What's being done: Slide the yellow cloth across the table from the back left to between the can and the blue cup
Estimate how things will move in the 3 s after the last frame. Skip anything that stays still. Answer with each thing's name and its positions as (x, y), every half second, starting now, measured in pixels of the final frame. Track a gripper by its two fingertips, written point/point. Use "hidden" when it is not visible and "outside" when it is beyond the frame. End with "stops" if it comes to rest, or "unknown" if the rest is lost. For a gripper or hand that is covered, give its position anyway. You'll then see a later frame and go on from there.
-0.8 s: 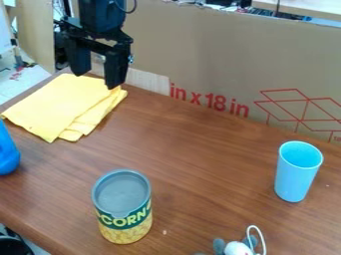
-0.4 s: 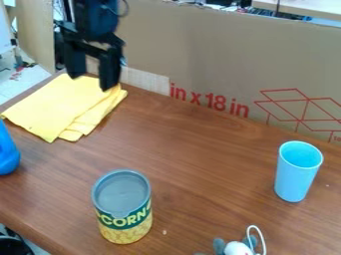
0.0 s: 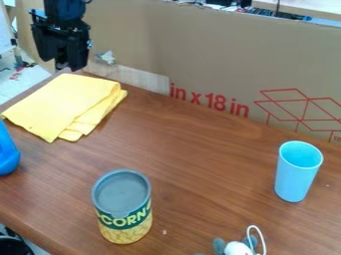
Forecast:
yellow cloth: (66, 106) (66, 106) (66, 106) (67, 109) (86, 114) (141, 147) (173, 167)
black robot gripper: (48, 60)/(76, 70) (47, 75)/(71, 83) (50, 91)/(71, 99) (55, 103)/(76, 111) (74, 112)/(96, 117) (126, 142)/(152, 151) (157, 160)/(185, 171)

